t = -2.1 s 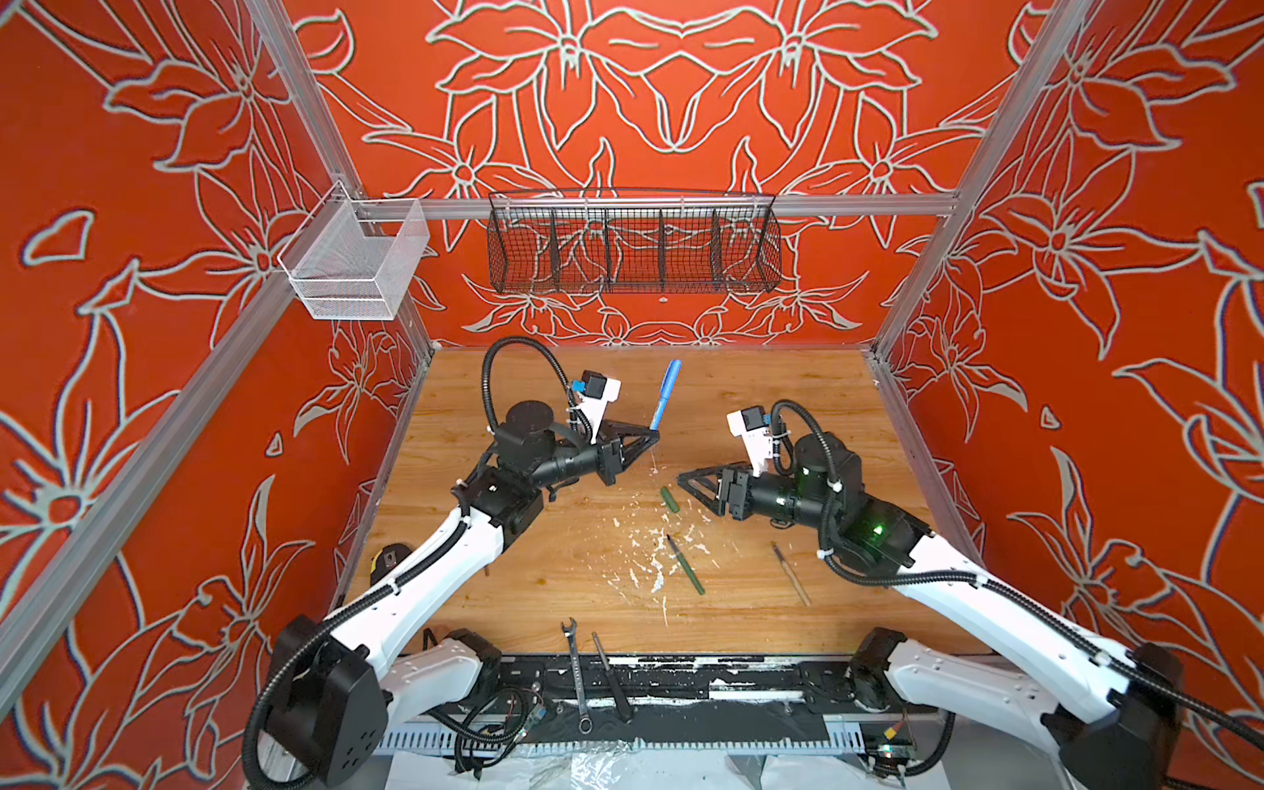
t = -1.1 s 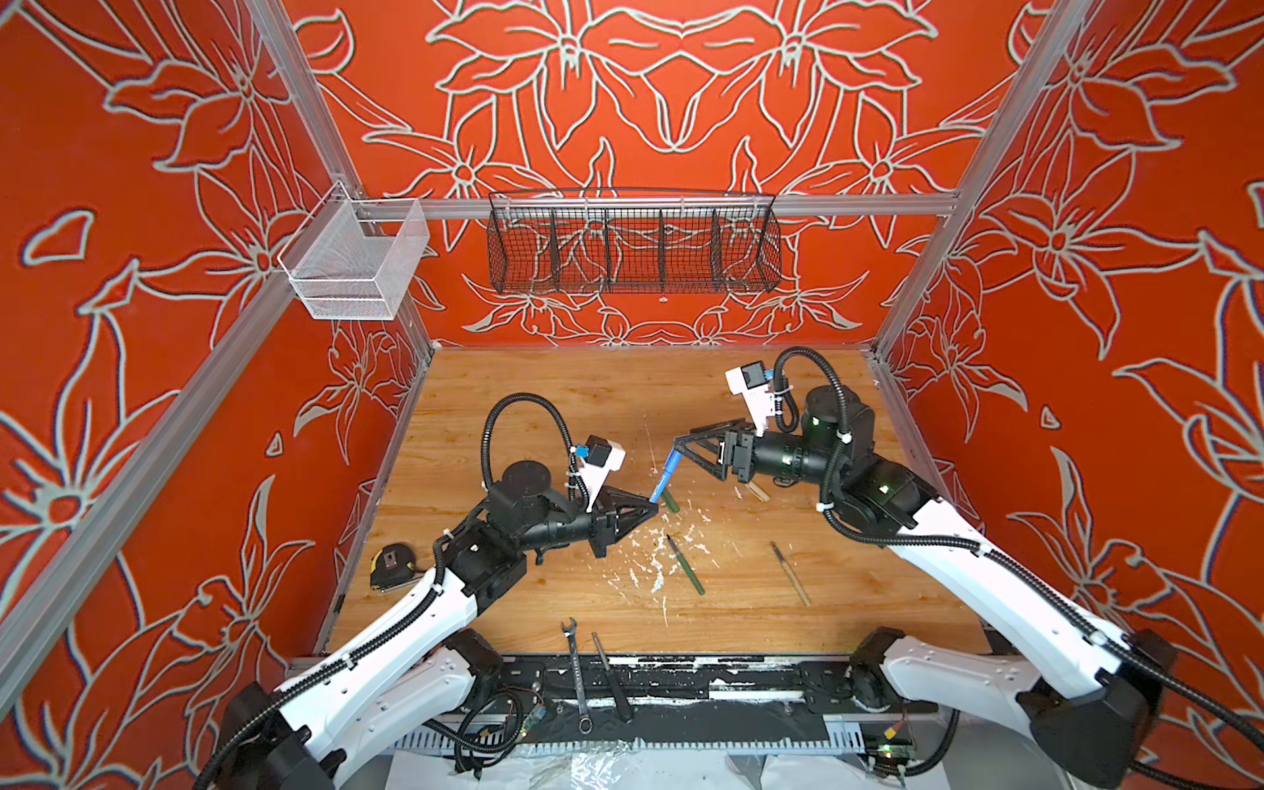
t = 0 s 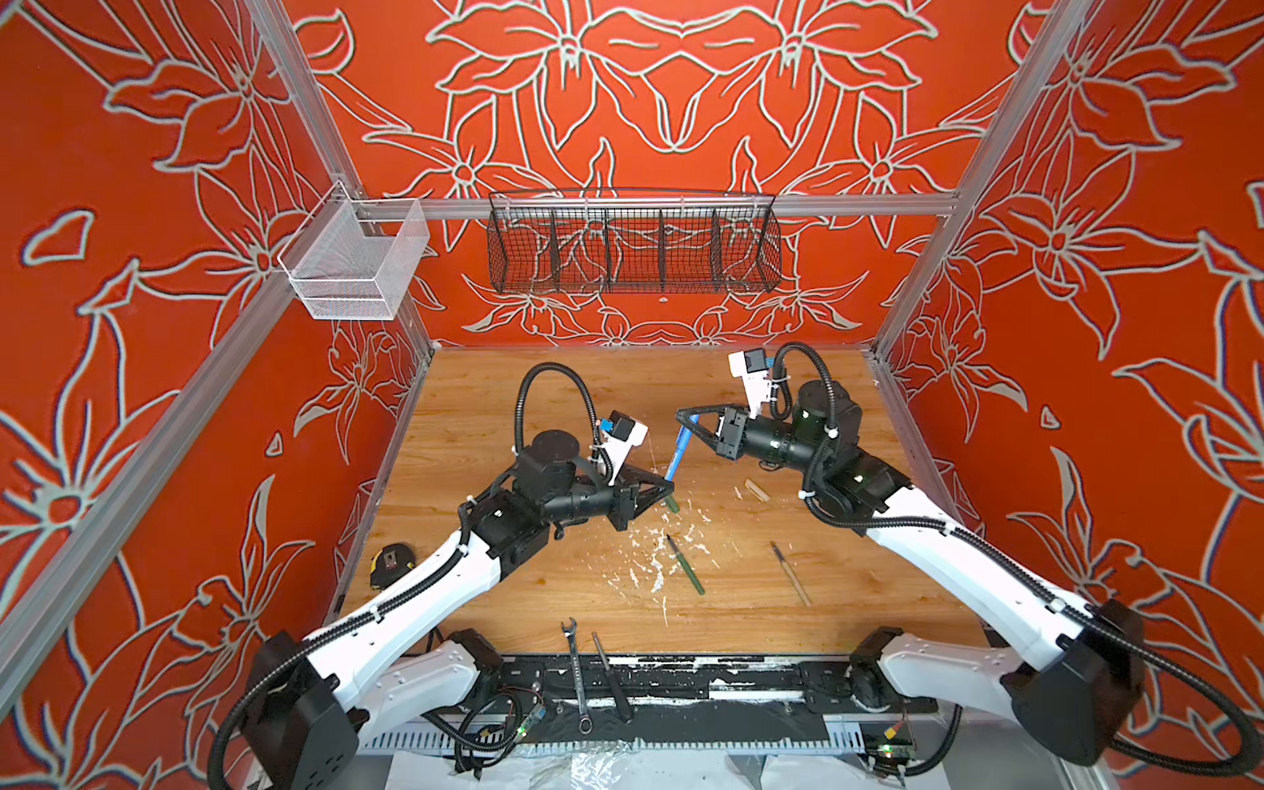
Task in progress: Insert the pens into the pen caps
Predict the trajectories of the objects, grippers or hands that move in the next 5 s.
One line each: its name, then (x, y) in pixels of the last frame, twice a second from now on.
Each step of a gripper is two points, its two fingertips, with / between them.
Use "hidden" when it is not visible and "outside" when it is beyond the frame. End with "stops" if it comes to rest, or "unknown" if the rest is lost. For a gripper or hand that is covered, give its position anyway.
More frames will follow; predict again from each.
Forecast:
blue pen: (679, 450) (693, 440) (697, 436) (694, 476) (700, 499) (700, 487) (697, 473) (700, 466) stops
left gripper: (671, 482)/(673, 488) (686, 474)/(687, 480) (687, 468)/(689, 474) (686, 457)/(688, 462) (681, 470)/(681, 477) (688, 501)/(688, 506) stops
right gripper: (679, 411)/(679, 419) (693, 403)/(693, 410) (701, 397)/(699, 405) (698, 428)/(698, 436) (698, 450)/(698, 457) (698, 439)/(698, 447) (694, 432)/(694, 440) (702, 425)/(700, 433) (705, 423)/(704, 431) (713, 423)/(712, 431) (730, 423)/(727, 431)

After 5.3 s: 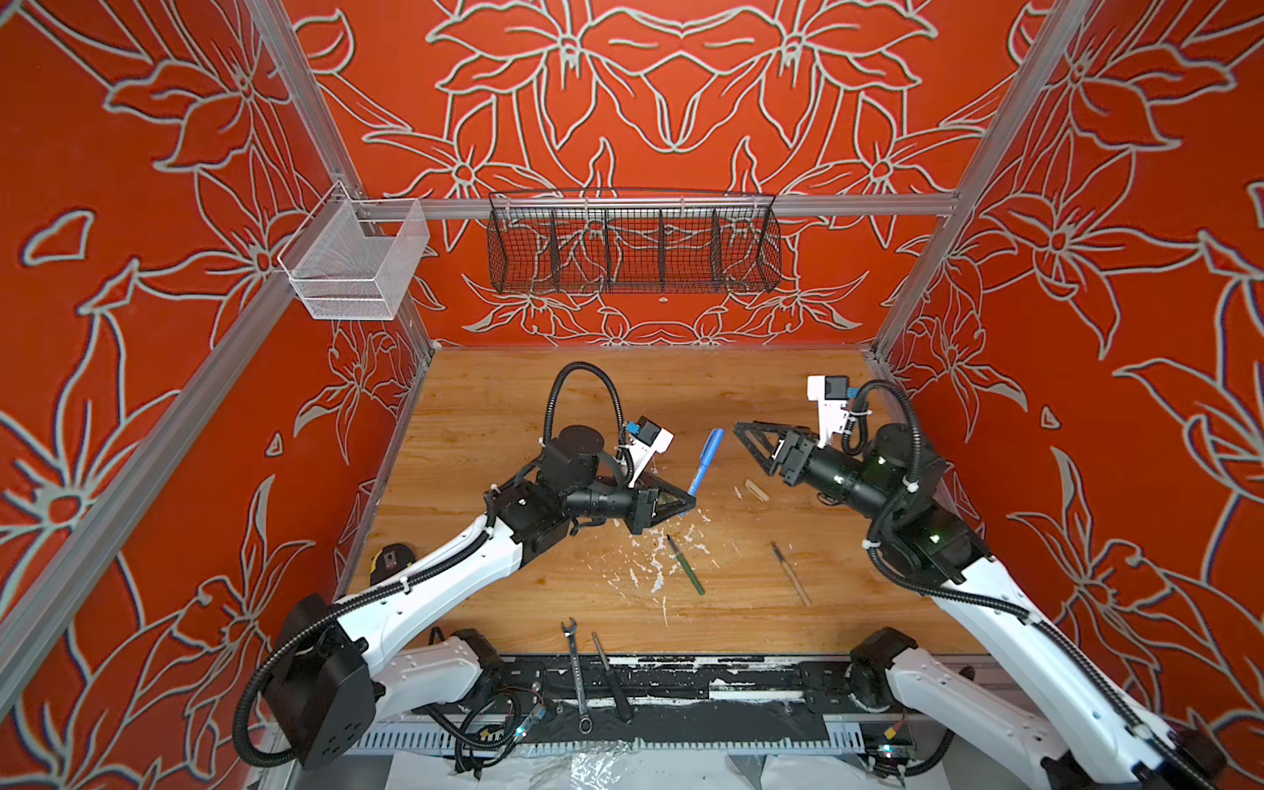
blue pen: (705, 464) (702, 467) (701, 468) (706, 456) (711, 444) (716, 435) (716, 433) (717, 440) (750, 462) (797, 475) (804, 481)
left gripper: (695, 498)/(695, 504) (692, 501)/(693, 507) (691, 502)/(693, 508) (697, 490)/(698, 496) (702, 477)/(702, 482) (706, 466)/(706, 473) (706, 461)/(706, 469) (697, 457)/(697, 465) (654, 445)/(650, 460) (617, 433)/(608, 457) (622, 435)/(612, 458)
right gripper: (739, 423)/(735, 431) (718, 424)/(715, 431) (704, 429)/(703, 437) (706, 419)/(706, 427) (714, 405)/(713, 413) (722, 396)/(720, 404) (723, 392)/(721, 400) (722, 396)/(720, 404) (744, 417)/(749, 426) (783, 441)/(798, 449) (790, 453)/(807, 458)

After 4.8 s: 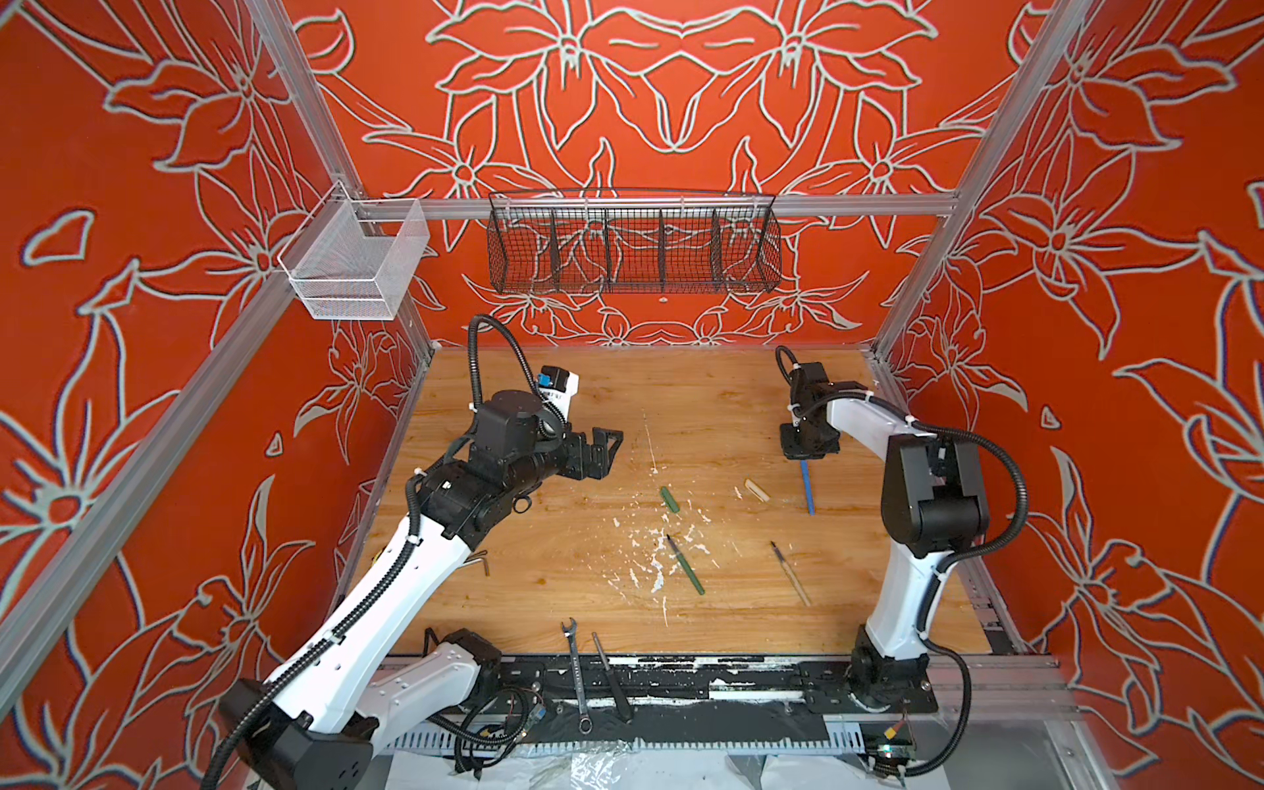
blue pen: (806, 482) (799, 479) (794, 476) (793, 474) (792, 471) (790, 470) (785, 468) (781, 455) (783, 438) (780, 439) (766, 448)
left gripper: (622, 433)/(612, 456) (622, 439)/(612, 460) (622, 440)/(612, 462) (662, 461)/(652, 482) (701, 481)/(691, 502) (733, 489)/(721, 509) (754, 478)/(740, 498) (772, 466)/(758, 484) (777, 456)/(762, 471) (773, 458)/(759, 473) (747, 452)/(734, 472)
right gripper: (790, 454)/(808, 458) (789, 452)/(804, 457) (786, 448)/(800, 454) (789, 444)/(802, 451) (792, 439)/(804, 448) (792, 437)/(803, 447) (787, 436)/(796, 446) (784, 425)/(793, 436) stops

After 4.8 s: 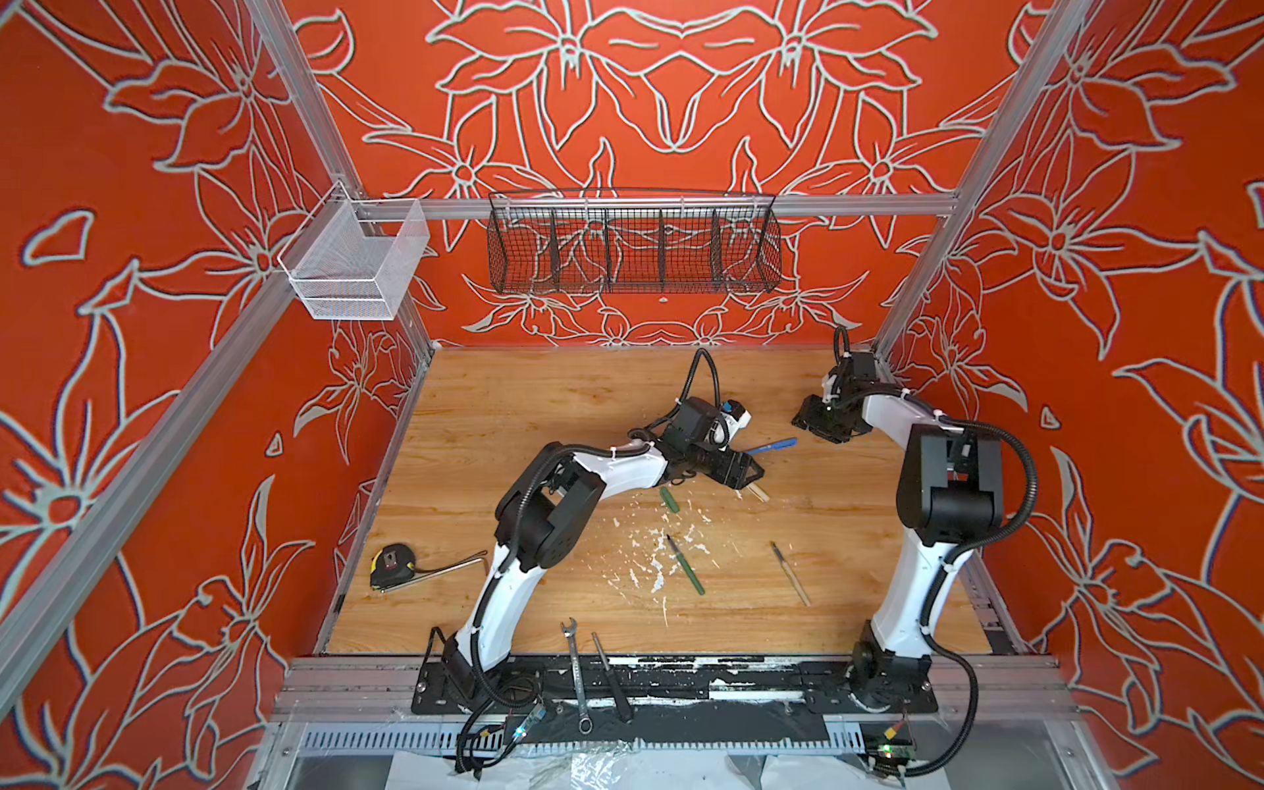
green pen: (685, 565) (685, 565) (685, 565) (685, 565) (680, 567) (667, 571) (658, 575) (656, 577) (656, 575) (651, 578) (634, 575)
left gripper: (764, 468)/(751, 482) (721, 429)/(709, 456) (608, 474)/(600, 513) (607, 491)/(599, 527) (602, 496)/(596, 533) (602, 501)/(596, 537) (626, 539)/(617, 570) (649, 560)/(639, 589) (611, 542)/(599, 582) (604, 531)/(595, 566) (612, 537)/(602, 573)
right gripper: (792, 419)/(810, 433) (774, 415)/(782, 431) (713, 553)/(731, 571) (696, 583)/(712, 599) (676, 591)/(692, 603) (657, 596)/(675, 605) (660, 583)/(678, 596) (678, 592)/(697, 606) (662, 603)/(679, 615) (642, 612)/(659, 623) (626, 608)/(644, 618)

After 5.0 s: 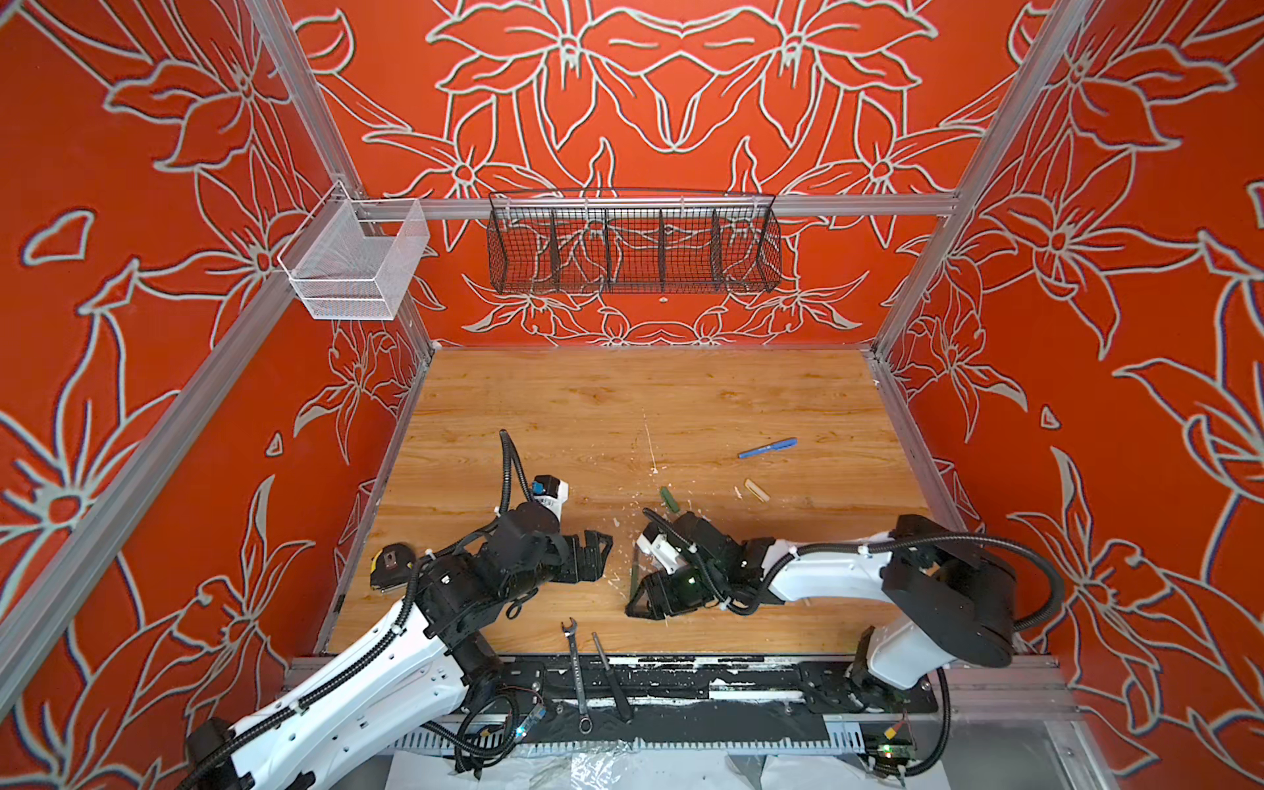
green pen: (634, 575) (622, 573) hidden hidden hidden hidden hidden hidden hidden hidden (602, 488)
left gripper: (612, 537)/(602, 573) (636, 585)/(628, 610) (641, 590)/(633, 613) (644, 597)/(636, 618) (641, 601)/(633, 623) (637, 604)/(629, 625) (635, 609)/(627, 626) (633, 613)/(625, 627) (627, 602)/(620, 614) (615, 568)/(611, 579) (603, 533)/(602, 543)
right gripper: (626, 608)/(644, 618) (711, 561)/(731, 583) (720, 565)/(738, 586) (723, 565)/(741, 587) (720, 565)/(739, 587) (715, 556)/(733, 577) (707, 539)/(725, 558) (698, 522)/(716, 539) (691, 508)/(708, 523) (684, 499)/(699, 513) (678, 490)/(691, 502)

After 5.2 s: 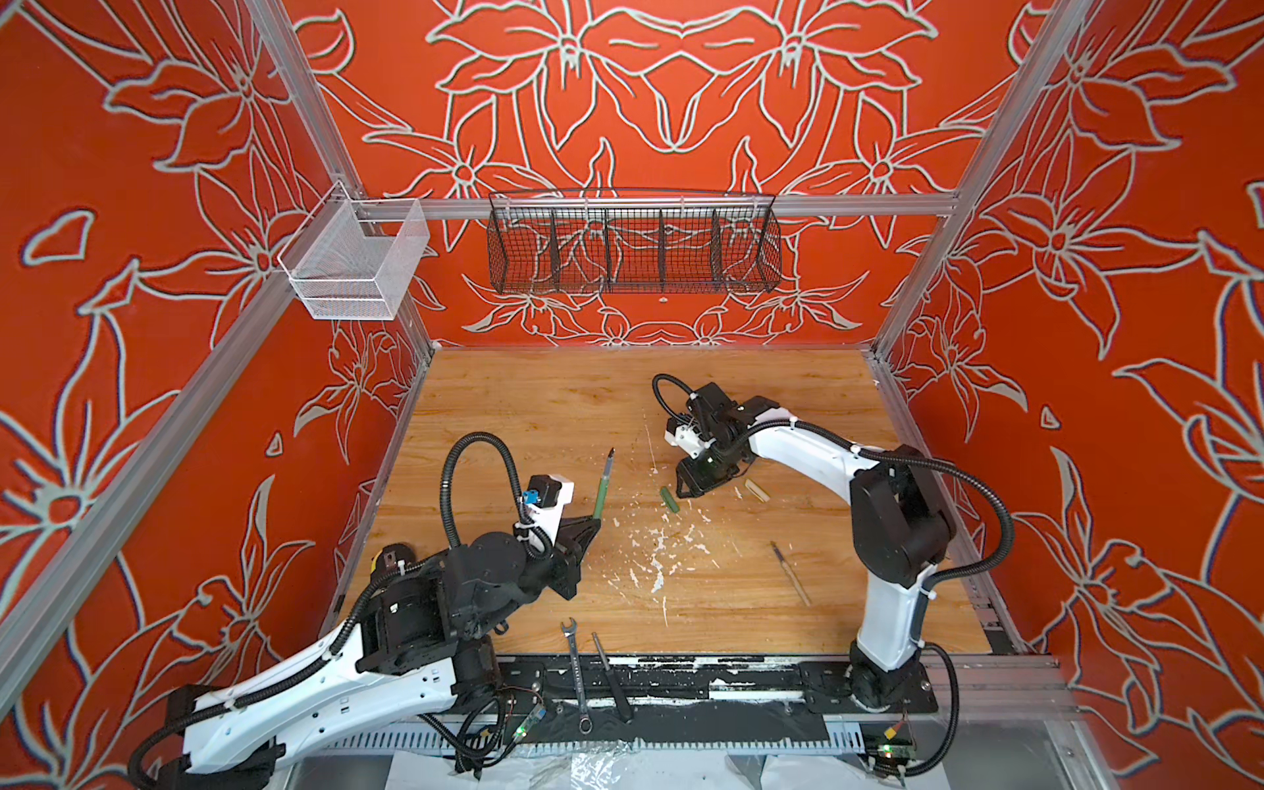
green pen: (602, 488) (598, 490) (592, 491) (591, 495) (593, 496) (593, 496) (600, 496) (623, 500) (642, 504) stops
green pen cap: (670, 500) (670, 500) (670, 500) (670, 500) (670, 499) (671, 498) (675, 489) (687, 471) (709, 448) (708, 439) (690, 441)
left gripper: (598, 519)/(598, 529) (594, 519)/(594, 529) (588, 521)/(588, 531) (587, 524)/(587, 533) (589, 525)/(589, 533) (589, 525)/(589, 533) (593, 525)/(594, 534) (612, 529)/(615, 538) (629, 530)/(633, 538) stops
right gripper: (675, 486)/(687, 498) (662, 488)/(675, 497) (660, 493)/(673, 498) (660, 496)/(673, 500) (660, 496)/(673, 499) (661, 496)/(673, 498) (666, 486)/(678, 492) (684, 467)/(690, 476) (709, 444)/(708, 453) (709, 435)/(706, 443) (692, 437)/(689, 445)

